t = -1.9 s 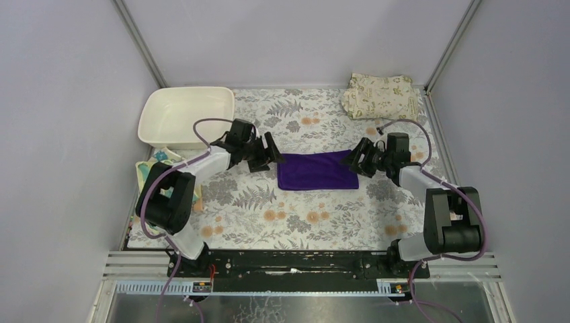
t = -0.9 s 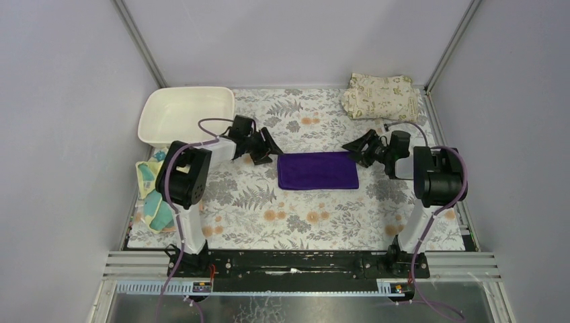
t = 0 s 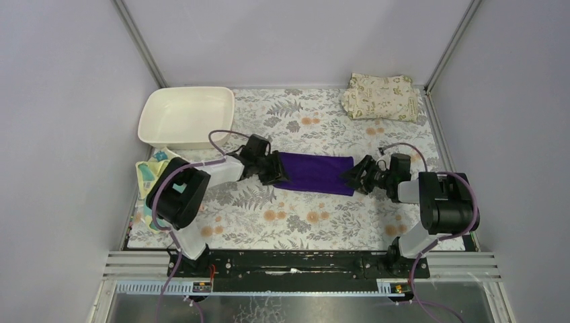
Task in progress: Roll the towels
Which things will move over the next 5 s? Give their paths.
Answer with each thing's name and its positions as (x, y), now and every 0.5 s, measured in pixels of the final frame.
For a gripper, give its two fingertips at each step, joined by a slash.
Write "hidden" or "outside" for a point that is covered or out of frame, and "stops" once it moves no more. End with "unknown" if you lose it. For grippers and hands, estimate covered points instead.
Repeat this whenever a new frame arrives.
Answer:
purple towel: (314, 173) (302, 176) (293, 175) (291, 173) (289, 172) (288, 172) (288, 172) (285, 171) stops
robot's left gripper: (279, 181)/(287, 177) (255, 165)/(271, 158) (256, 165)/(270, 161) (265, 150)/(279, 149) (274, 142)/(296, 145) (254, 174)/(276, 170) (256, 196)/(272, 192) (257, 187)/(265, 186) (235, 177)/(256, 171) (224, 182)/(246, 167) (229, 199)/(249, 183)
robot's right gripper: (339, 176)/(345, 183) (316, 185)/(327, 189) (322, 170)/(330, 170) (316, 192)/(320, 192) (308, 200)/(318, 198) (303, 196)/(313, 190) (298, 200)/(307, 191) (295, 200)/(303, 191) (283, 204)/(289, 193) (284, 209)/(289, 196) (286, 204)/(287, 201)

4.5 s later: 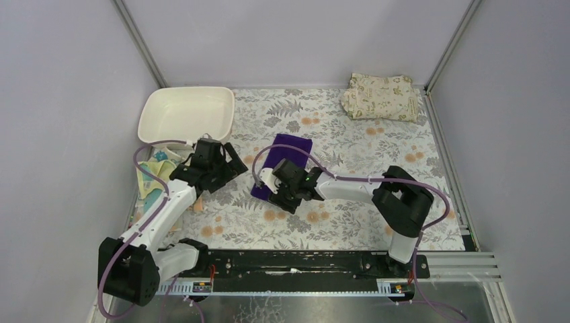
robot's left gripper: (224, 182)/(246, 167) (229, 200)/(249, 183) (237, 207)/(255, 190) (245, 204)/(259, 191) (249, 195)/(255, 189) (249, 191)/(252, 189) (231, 198)/(248, 183) (232, 209)/(250, 192) (243, 202)/(257, 189) (249, 195)/(257, 187) (252, 191)/(259, 184)
robot's right gripper: (284, 209)/(289, 197) (286, 203)/(287, 201) (282, 204)/(282, 203) (279, 205)/(279, 205) (278, 207)/(279, 206) (277, 206)/(278, 206) (280, 205)/(281, 205) (281, 206)/(282, 206) (281, 206)/(282, 206) (282, 203)/(283, 203) (280, 194)/(286, 190)

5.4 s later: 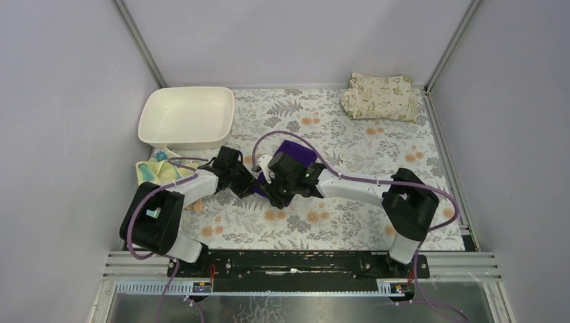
purple towel: (284, 172) (285, 171) (286, 170) (283, 174) (277, 181) (279, 180) (280, 177) (281, 176) (280, 176) (276, 179) (277, 180)
robot's left gripper: (252, 191)/(259, 184) (252, 190)/(259, 184) (253, 188)/(260, 181) (244, 191)/(256, 180) (231, 203)/(249, 188) (242, 201)/(256, 187) (246, 194)/(259, 182) (247, 193)/(260, 181) (247, 192)/(260, 180) (235, 195)/(253, 179) (238, 198)/(256, 182)
robot's right gripper: (272, 203)/(278, 195) (276, 206)/(282, 197) (281, 203)/(287, 194) (281, 203)/(282, 201) (274, 208)/(275, 207) (276, 207)/(277, 207) (276, 201)/(284, 194) (273, 203)/(281, 192) (278, 203)/(281, 196) (274, 203)/(275, 201) (274, 200)/(275, 199)

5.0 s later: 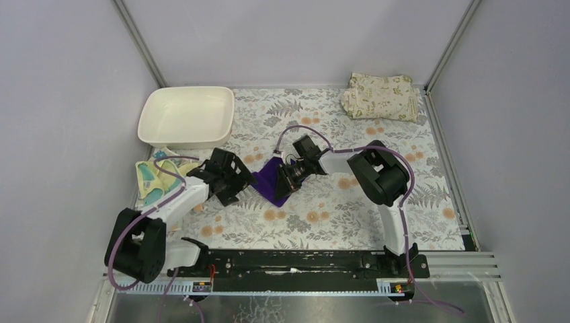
robot's left gripper: (237, 198)/(256, 182) (247, 191)/(261, 178) (247, 189)/(262, 176) (248, 189)/(262, 175) (246, 189)/(262, 174) (233, 192)/(252, 174) (241, 195)/(259, 179) (250, 190)/(266, 177) stops
robot's right gripper: (274, 200)/(275, 199) (276, 194)/(281, 193) (270, 195)/(279, 183) (274, 202)/(280, 189) (277, 193)/(278, 191) (272, 197)/(273, 196) (275, 196)/(276, 196) (280, 193)/(285, 192) stops

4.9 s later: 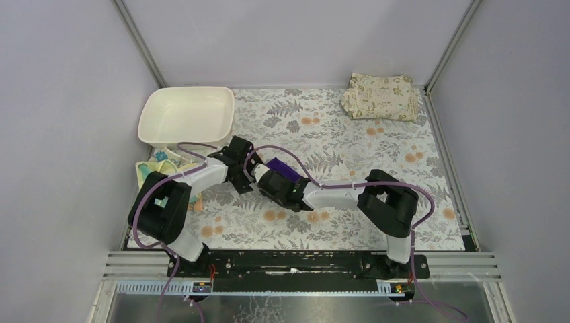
purple towel: (279, 178) (274, 182) (270, 188) (270, 187) (269, 186) (268, 186) (267, 185) (266, 184) (266, 185) (266, 184) (263, 171)
robot's left gripper: (251, 188)/(268, 175) (238, 185)/(257, 169) (236, 199)/(255, 183) (240, 197)/(258, 182) (241, 197)/(258, 181) (241, 196)/(258, 181) (239, 198)/(257, 180) (247, 199)/(263, 180) (255, 193)/(268, 178) (263, 189)/(271, 181) (259, 174)/(264, 170)
robot's right gripper: (281, 195)/(286, 188) (278, 195)/(281, 192) (273, 200)/(275, 199) (272, 197)/(278, 195) (270, 198)/(280, 185) (273, 203)/(279, 192) (275, 195)/(276, 192) (270, 194)/(271, 193) (271, 194)/(272, 194) (272, 192)/(273, 193) (275, 189)/(282, 188)

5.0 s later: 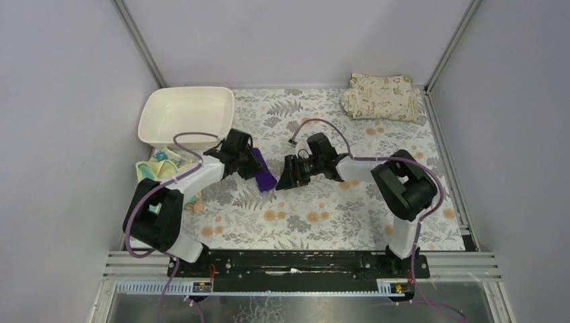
purple towel: (263, 170) (228, 122) (199, 112) (185, 118) (170, 119) (156, 120) (155, 120) (156, 120) hidden (158, 122) (158, 122)
robot's left gripper: (258, 172)/(263, 168) (221, 122)/(227, 120) (191, 115)/(197, 114) (167, 128)/(173, 128) (154, 127)/(162, 129) (142, 123)/(159, 128) (140, 122)/(161, 128) (143, 113)/(168, 113) (152, 137)/(176, 123) (148, 199)/(163, 177) (155, 194)/(161, 185)
robot's right gripper: (276, 188)/(283, 188) (292, 185)/(305, 176) (298, 186)/(312, 177) (301, 189)/(316, 180) (299, 183)/(315, 175) (299, 183)/(314, 175) (299, 183)/(314, 175) (301, 180)/(317, 172) (308, 182)/(324, 172) stops

